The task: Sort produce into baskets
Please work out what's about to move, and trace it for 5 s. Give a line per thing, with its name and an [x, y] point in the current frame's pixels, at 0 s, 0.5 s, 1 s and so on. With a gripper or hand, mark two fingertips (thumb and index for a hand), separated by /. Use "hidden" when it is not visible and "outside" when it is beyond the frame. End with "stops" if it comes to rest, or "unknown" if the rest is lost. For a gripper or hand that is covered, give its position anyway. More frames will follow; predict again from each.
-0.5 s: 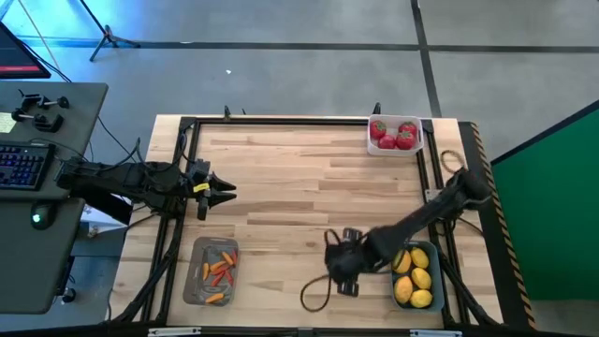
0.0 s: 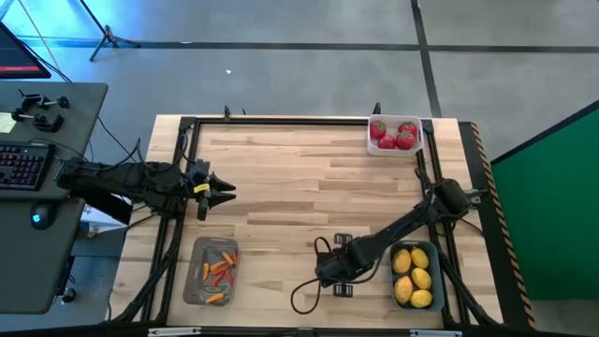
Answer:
robot's left gripper: [236, 189]/[236, 196] [230, 182]/[230, 188] [211, 177]/[211, 178] [207, 175]/[207, 175] [220, 182]/[220, 182] [227, 182]/[227, 182] [229, 180]/[229, 180] [229, 179]/[229, 179] [230, 180]/[230, 180] [230, 176]/[230, 176] [228, 171]/[228, 171]
robot's right gripper: [335, 271]/[335, 264] [324, 273]/[324, 272] [270, 265]/[270, 265] [217, 248]/[217, 248] [223, 248]/[225, 246] [226, 242]/[228, 238] [238, 212]/[238, 212] [245, 220]/[245, 220] [291, 195]/[291, 195] [344, 177]/[344, 177] [373, 169]/[373, 169]

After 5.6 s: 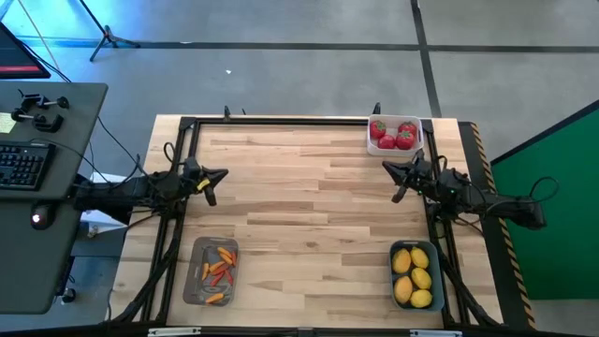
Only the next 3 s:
human hand: outside outside outside outside [23, 213]/[43, 207] [31, 203]/[45, 201] [32, 202]/[45, 201]

